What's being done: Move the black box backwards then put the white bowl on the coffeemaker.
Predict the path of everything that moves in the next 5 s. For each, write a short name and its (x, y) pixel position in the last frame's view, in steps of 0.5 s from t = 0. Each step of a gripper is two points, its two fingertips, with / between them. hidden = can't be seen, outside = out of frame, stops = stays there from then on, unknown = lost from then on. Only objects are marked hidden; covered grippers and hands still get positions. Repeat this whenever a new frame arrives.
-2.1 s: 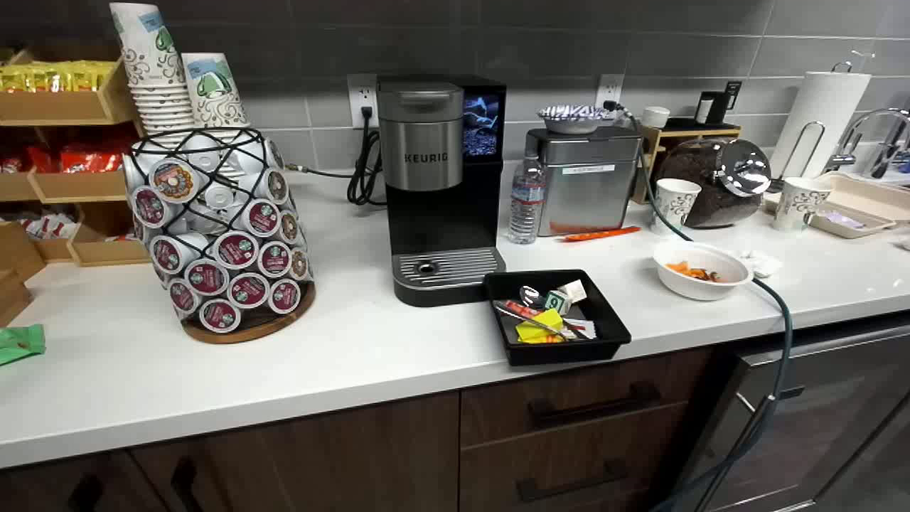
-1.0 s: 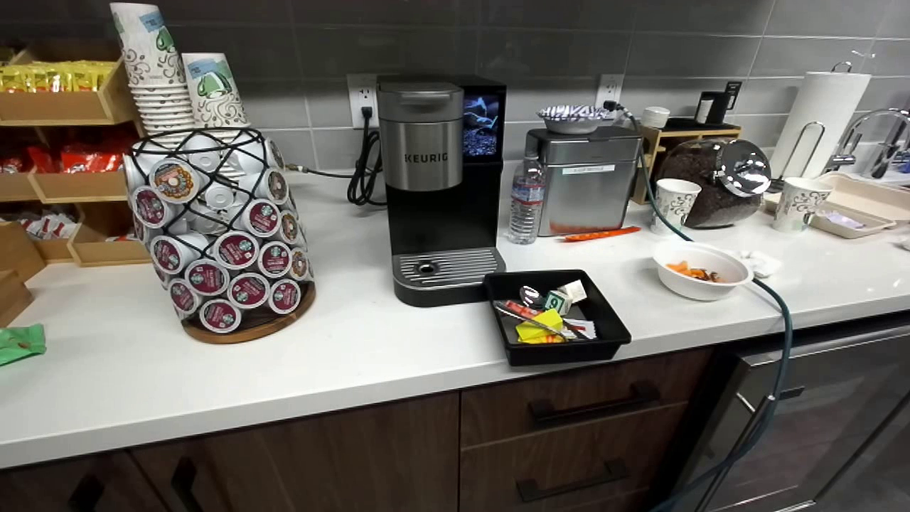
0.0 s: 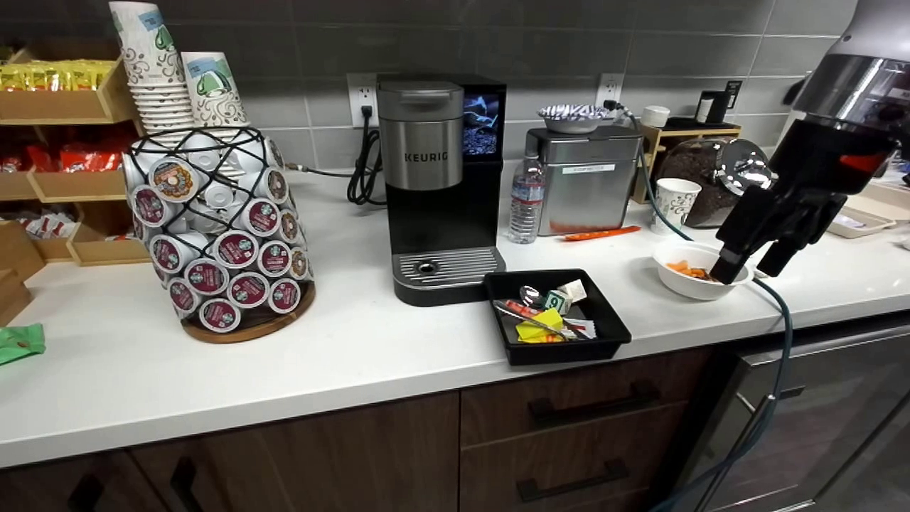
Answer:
black plastic box: (556, 316) (556, 316) (556, 316) (556, 316) (567, 290) (576, 271) (580, 269) (587, 261) (587, 264) (579, 260) (571, 261)
gripper: (762, 272)/(720, 279) (704, 288)/(651, 275) (645, 307)/(597, 285) (617, 322)/(591, 310) (606, 311)/(601, 310) (627, 266)/(622, 264) (623, 269)/(619, 268) (627, 255)/(623, 255) (627, 259)/(623, 258) (615, 254)/(611, 254) (606, 258)/(603, 258)

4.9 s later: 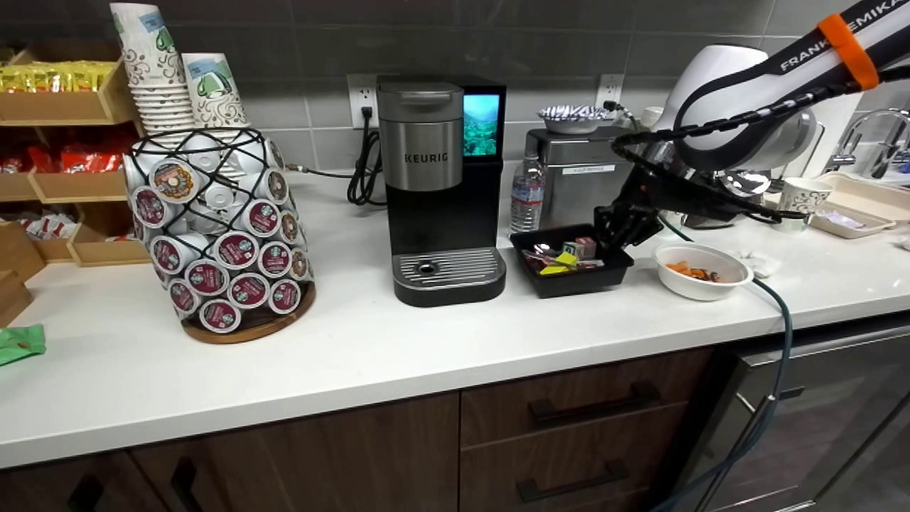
gripper: (607, 257)/(604, 257) (611, 256)/(598, 254) (639, 228)/(603, 226) (671, 228)/(630, 231) (677, 239)/(635, 244) (679, 227)/(637, 231) (698, 214)/(652, 218) (722, 221)/(672, 224) (730, 233)/(680, 231) (751, 246)/(703, 241) (751, 245)/(704, 242)

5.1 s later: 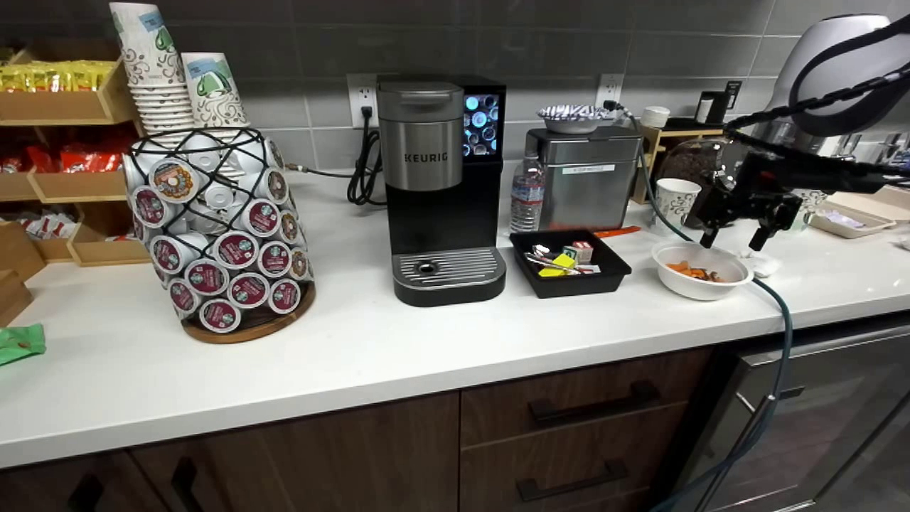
white bowl with food: (701, 270) (699, 269) (694, 266) (678, 245) (667, 233) (643, 248) (582, 252) (522, 256) (470, 257) (453, 257) (448, 251)
gripper: (752, 248)/(707, 246) (735, 267)/(708, 265) (723, 266)/(717, 266) (706, 241)/(704, 241) (696, 229)/(693, 228) (677, 242)/(674, 241) (637, 245)/(635, 245) (551, 253)/(548, 252) (507, 255)/(504, 254) (492, 253)/(490, 253) (488, 248)/(482, 247)

